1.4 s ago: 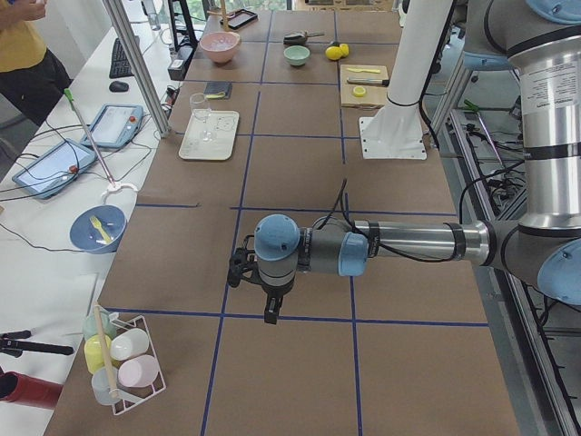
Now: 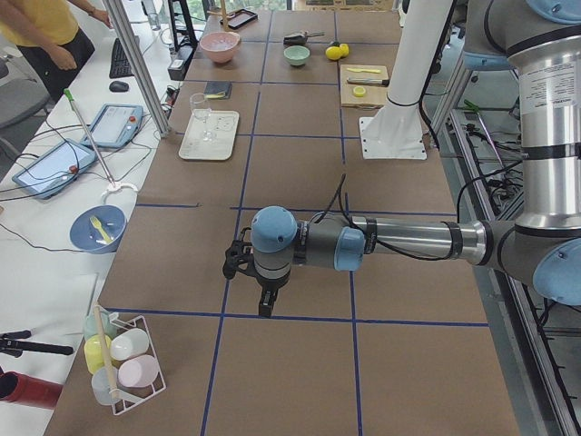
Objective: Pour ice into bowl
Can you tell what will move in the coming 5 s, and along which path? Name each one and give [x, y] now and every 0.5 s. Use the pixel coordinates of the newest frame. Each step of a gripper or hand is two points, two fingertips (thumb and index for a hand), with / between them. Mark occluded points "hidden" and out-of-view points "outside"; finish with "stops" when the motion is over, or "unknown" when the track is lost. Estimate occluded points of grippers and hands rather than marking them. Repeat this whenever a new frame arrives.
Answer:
green bowl: [297, 55] [297, 55] [297, 55] [297, 55] [297, 55] [297, 55] [296, 55] [295, 57] [289, 87] [284, 117] [280, 144]
hand on the left: [71, 58]/[74, 68] [66, 53]/[70, 63] [61, 48]/[65, 58] [63, 47]/[67, 57] [68, 48]/[72, 57] [73, 49]/[77, 58] [67, 41]/[70, 50] [59, 32]/[61, 41] outside outside outside
hand on the right: [103, 20]/[112, 25] [116, 20]/[125, 24] [128, 21]/[138, 23] [123, 22]/[132, 25] [112, 24]/[118, 29] [100, 26]/[104, 33] [88, 21]/[93, 27] [77, 15]/[82, 20] outside outside outside
robot's right gripper: outside outside [294, 15]/[288, 10] [298, 28]/[294, 23] [296, 41]/[292, 35] [296, 49]/[293, 43] [295, 51]/[294, 49] [291, 50]/[291, 50] [282, 66]/[282, 66] [280, 102]/[279, 101] [279, 137]/[279, 137]

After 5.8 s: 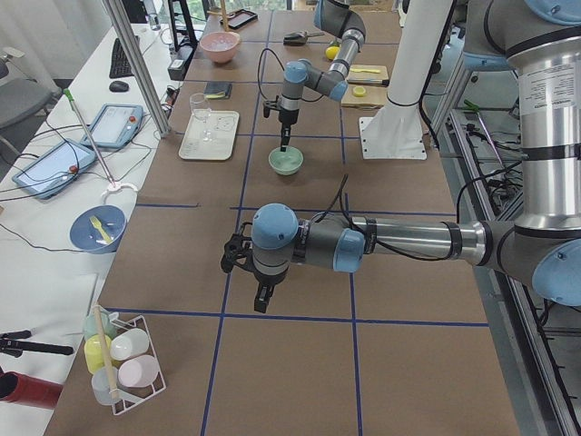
robot's left gripper: [263, 305]/[274, 273] [262, 304]/[273, 272] [246, 288]/[261, 259] [216, 257]/[236, 231] [202, 228]/[224, 205] [225, 226]/[239, 203] [258, 240]/[266, 216] [274, 244]/[280, 221] [284, 250]/[289, 228] [286, 257]/[290, 235] [281, 257]/[286, 235]
robot's right gripper: [282, 149]/[282, 145] [265, 134]/[265, 124] [243, 93]/[243, 84] [240, 46]/[235, 38] [258, 17]/[255, 10] [272, 11]/[269, 4] [274, 12]/[271, 4] stops

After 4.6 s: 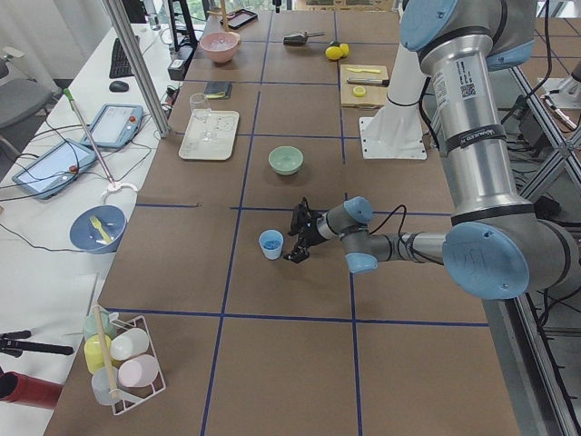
light blue cup: [271, 244] [271, 244] [271, 244] [270, 244] [266, 242] [262, 238] [255, 221] [249, 204] [244, 187] [248, 171] [252, 162]
robot's left gripper: [284, 257]/[289, 236] [281, 257]/[285, 236] [277, 258]/[282, 237] [265, 257]/[271, 237] [262, 257]/[267, 237] [261, 252]/[265, 237] [259, 243]/[264, 228] [247, 226]/[257, 217] [233, 192]/[246, 189] [237, 172]/[249, 172] [242, 161]/[253, 166]

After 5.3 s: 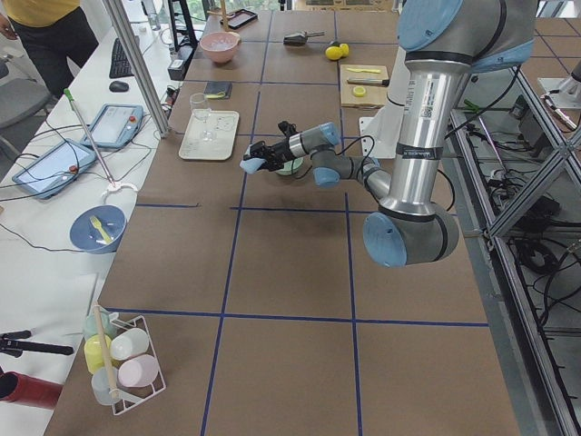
light blue cup: [253, 163] [260, 162] [262, 160] [263, 158] [265, 156] [267, 156] [268, 156] [269, 155] [270, 151] [268, 149] [259, 155]
hand on the left: [13, 28]/[15, 38] outside outside outside outside outside outside outside outside [30, 109]/[32, 117] [20, 105]/[23, 113]
hand on the right: outside outside outside outside outside outside [35, 47]/[39, 51] outside outside [51, 87]/[52, 96] [37, 79]/[40, 86]
robot's left gripper: [245, 159]/[255, 169] [252, 158]/[261, 170] [258, 155]/[266, 168] [259, 152]/[266, 167] [257, 150]/[262, 165] [259, 148]/[263, 164] [261, 149]/[265, 166] [262, 147]/[266, 164] [262, 143]/[266, 159] [263, 143]/[270, 155] [255, 157]/[267, 160]
robot's right gripper: [282, 9]/[280, 2] [283, 8]/[281, 0] [284, 6]/outside [285, 4]/outside [286, 2]/outside [288, 2]/outside [288, 1]/outside stops

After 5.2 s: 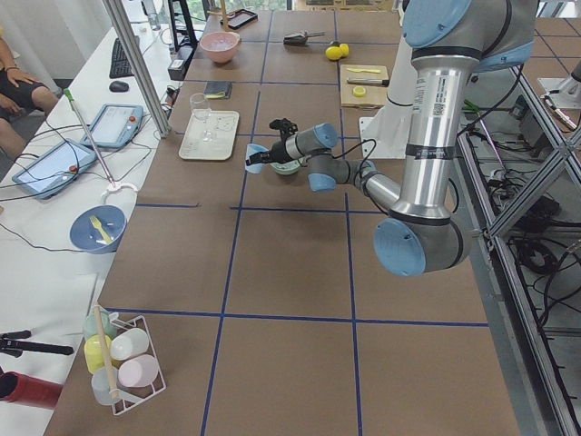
light blue cup: [256, 158] [258, 189] [261, 219] [265, 240] [270, 244] [273, 243] stops
hand on the left: [16, 104]/[19, 111] [32, 102]/[35, 108] [48, 100]/[51, 105] [59, 97]/[62, 102] [62, 93]/[65, 98] [61, 92]/[64, 97] [61, 93]/[64, 98] [61, 94]/[64, 99] [61, 94]/[64, 98] [61, 92]/[64, 97] [58, 84]/[63, 89]
hand on the right: [31, 76]/[35, 83] [43, 79]/[47, 85] [55, 81]/[59, 88] [65, 76]/[70, 84] [72, 60]/[80, 70] [69, 57]/[75, 70] [68, 59]/[76, 69] [67, 61]/[76, 68] [70, 63]/[79, 68] [74, 66]/[82, 67] [75, 68]/[83, 68]
robot's left gripper: [247, 164]/[260, 164] [250, 201]/[260, 192] [260, 238]/[262, 222] [265, 252]/[266, 236] [270, 257]/[272, 240] [272, 257]/[274, 238] [272, 253]/[276, 232] [256, 243]/[266, 224] [222, 259]/[241, 241] [221, 291]/[235, 264] [246, 306]/[253, 274]
robot's right gripper: outside outside outside outside outside outside outside outside outside [281, 11]/[276, 6] [282, 35]/[278, 31]

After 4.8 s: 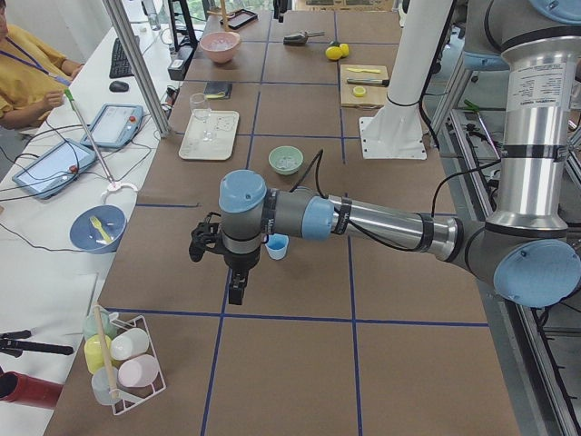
green bowl: [286, 161] [286, 161] [286, 161] [286, 161] [287, 161] [288, 160] [289, 160] [285, 151] [278, 137] [280, 106] [281, 80]
hand on the left: [61, 92]/[64, 96] [55, 75]/[60, 81] [50, 63]/[58, 69] [52, 65]/[59, 70] stops
hand on the right: [76, 68]/[83, 67] [74, 69]/[82, 68] [73, 69]/[81, 69] [73, 69]/[81, 69] [73, 69]/[81, 69] [73, 69]/[81, 69] [73, 69]/[81, 69] [72, 67]/[79, 69] [70, 64]/[77, 70] [67, 62]/[74, 68] [64, 60]/[72, 65]
robot's left gripper: [236, 302]/[244, 271] [247, 306]/[255, 273] [244, 301]/[252, 269] [243, 300]/[251, 267] [242, 300]/[251, 267] [242, 300]/[251, 267] [242, 299]/[251, 267] [242, 299]/[251, 266] [241, 303]/[250, 270] [244, 306]/[252, 274] [244, 306]/[252, 274]
robot's right gripper: [280, 21]/[276, 17] [288, 54]/[284, 49] [301, 87]/[297, 79] [292, 130]/[290, 119] [286, 146]/[285, 133] [287, 150]/[286, 139] [288, 148]/[288, 147] [288, 147]/[288, 146] [280, 128]/[280, 127] [275, 91]/[275, 91] [283, 66]/[283, 66]

